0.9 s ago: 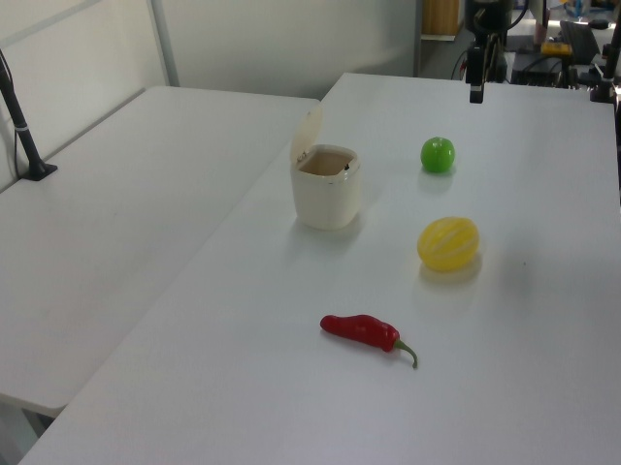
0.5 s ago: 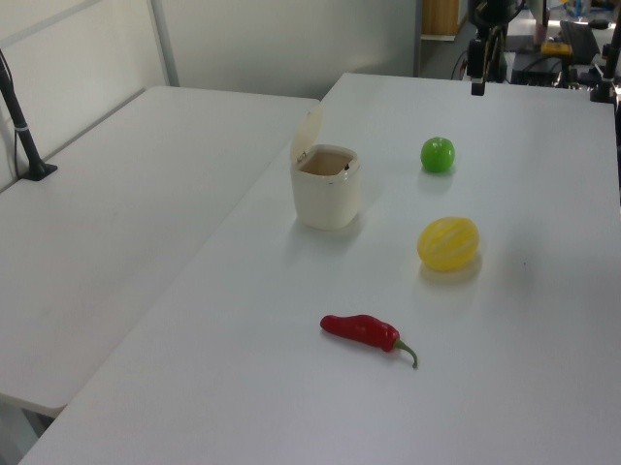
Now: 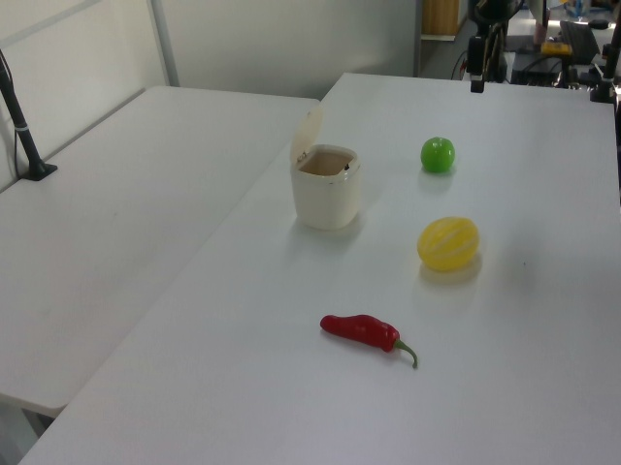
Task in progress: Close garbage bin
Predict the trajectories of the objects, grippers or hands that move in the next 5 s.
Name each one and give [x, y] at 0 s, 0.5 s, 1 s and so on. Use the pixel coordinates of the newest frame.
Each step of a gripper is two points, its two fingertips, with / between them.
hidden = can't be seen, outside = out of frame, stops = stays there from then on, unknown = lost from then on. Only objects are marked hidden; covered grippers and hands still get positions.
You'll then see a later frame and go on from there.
gripper: [492, 71]/[477, 92] [486, 80]/[480, 89] [482, 87]/[482, 87] [454, 99]/[454, 99] [383, 81]/[383, 81] [338, 67]/[338, 67] [302, 84]/[301, 85] [291, 103]/[291, 103] [298, 114]/[298, 114] [325, 139]/[325, 140] [330, 162]/[330, 162]

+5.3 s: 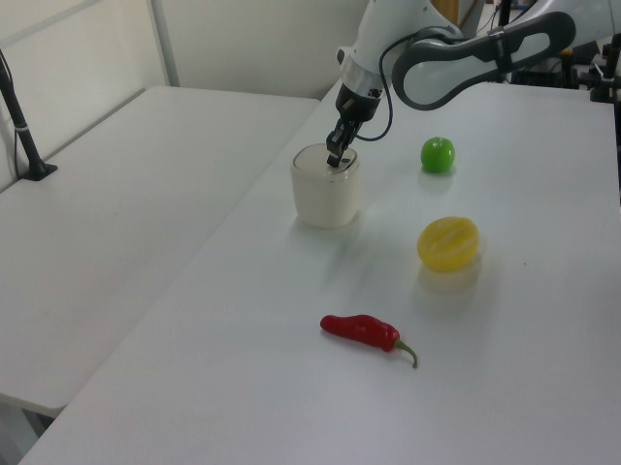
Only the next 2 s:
gripper: [332, 164]/[332, 164] [336, 162]/[335, 163] [336, 163]/[335, 163] [341, 160]/[341, 160] [371, 129]/[371, 129]

